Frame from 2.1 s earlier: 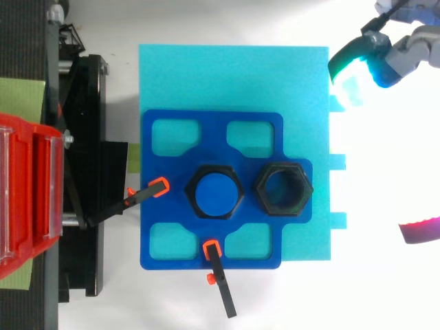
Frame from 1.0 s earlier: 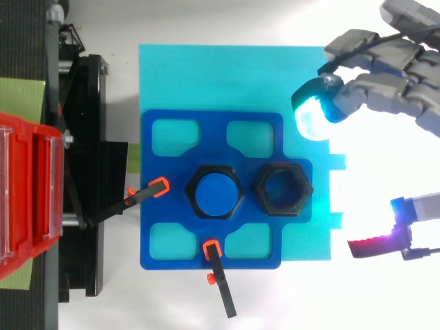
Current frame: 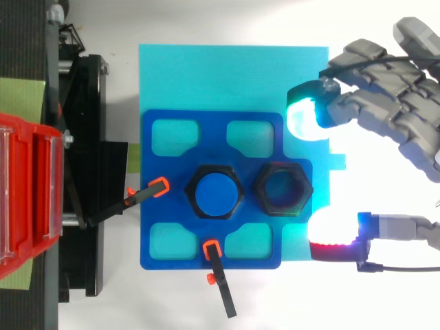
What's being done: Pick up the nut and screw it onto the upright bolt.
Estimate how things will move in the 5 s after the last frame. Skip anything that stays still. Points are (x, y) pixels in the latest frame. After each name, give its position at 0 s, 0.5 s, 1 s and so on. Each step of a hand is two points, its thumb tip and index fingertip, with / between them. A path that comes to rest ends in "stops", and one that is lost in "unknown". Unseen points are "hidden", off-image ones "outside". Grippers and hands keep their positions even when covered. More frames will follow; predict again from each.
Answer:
black hex nut: (283, 189) (283, 189) (283, 189) (283, 189) (283, 190) (283, 190) (283, 190) (282, 191) (280, 195) (288, 197) (295, 191)
robot hand with glowing fingertips: (314, 225)/(299, 131) (303, 241)/(292, 152) (289, 243)/(281, 160) (286, 238)/(279, 159) (286, 236)/(279, 159) (286, 231)/(282, 158) (285, 229)/(282, 156) (285, 230)/(283, 158) (283, 235)/(283, 161) (292, 243)/(292, 160) (301, 241)/(298, 150)

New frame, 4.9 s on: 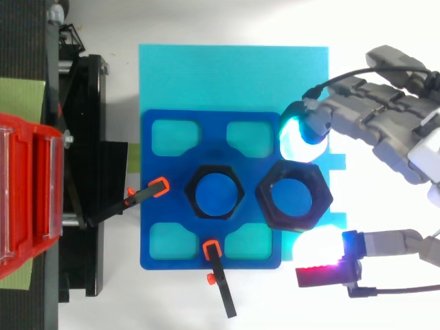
black hex nut: (294, 195) (296, 176) (233, 227) (212, 256) (219, 208) (221, 182) (218, 188) (219, 188) (217, 191) (217, 189) (219, 185)
robot hand with glowing fingertips: (300, 245)/(298, 155) (306, 227)/(298, 131) (256, 289)/(225, 172) (239, 308)/(201, 206) (243, 259)/(207, 164) (245, 230)/(209, 138) (242, 233)/(205, 146) (243, 232)/(207, 147) (241, 234)/(204, 151) (241, 231)/(204, 149) (241, 228)/(206, 146)

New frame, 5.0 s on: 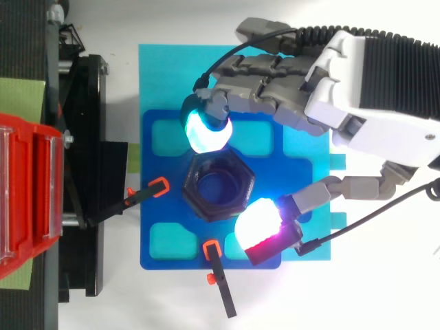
black hex nut: (219, 185) (219, 190) (218, 195) (219, 196) (218, 195) (218, 194) (217, 193) (217, 195) (217, 196) (215, 195) (214, 195)
robot hand with glowing fingertips: (241, 228)/(206, 146) (242, 232)/(206, 151) (242, 237)/(205, 157) (243, 238)/(206, 159) (243, 236)/(208, 156) (243, 234)/(209, 155) (243, 232)/(211, 154) (244, 229)/(213, 154) (245, 225)/(215, 155) (247, 222)/(207, 151) (251, 227)/(194, 146)

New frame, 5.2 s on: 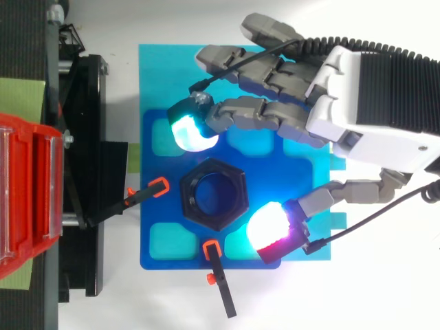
robot hand with glowing fingertips: (253, 230)/(189, 145) (250, 235)/(181, 138) (247, 243)/(191, 147) (244, 249)/(199, 159) (243, 249)/(205, 158) (243, 243)/(215, 157) (243, 239)/(221, 160) (247, 232)/(233, 162) (273, 210)/(271, 152) (308, 210)/(265, 113) (263, 233)/(196, 115)

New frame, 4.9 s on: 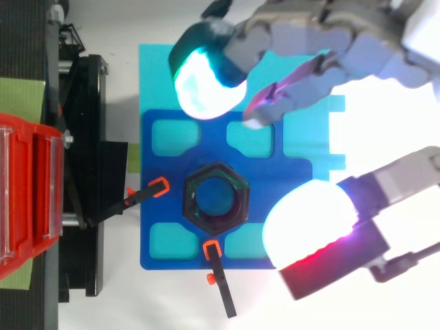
robot hand with glowing fingertips: (274, 232)/(204, 110) (220, 234)/(162, 134) (225, 242)/(170, 145) (230, 250)/(178, 156) (235, 258)/(186, 166) (236, 263)/(193, 170) (239, 256)/(201, 168) (245, 238)/(216, 164) (258, 211)/(255, 164) (271, 200)/(254, 142) (249, 193)/(184, 100)

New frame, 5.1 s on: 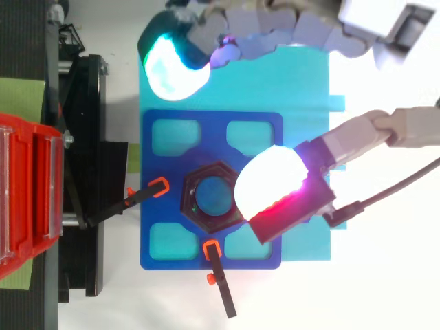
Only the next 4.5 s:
robot hand with glowing fingertips: (244, 191)/(170, 91) (248, 206)/(178, 120) (252, 217)/(189, 145) (255, 215)/(208, 151) (263, 214)/(231, 154) (272, 206)/(235, 143) (268, 200)/(201, 111) (264, 218)/(191, 124) (261, 236)/(180, 137) (258, 252)/(173, 150)

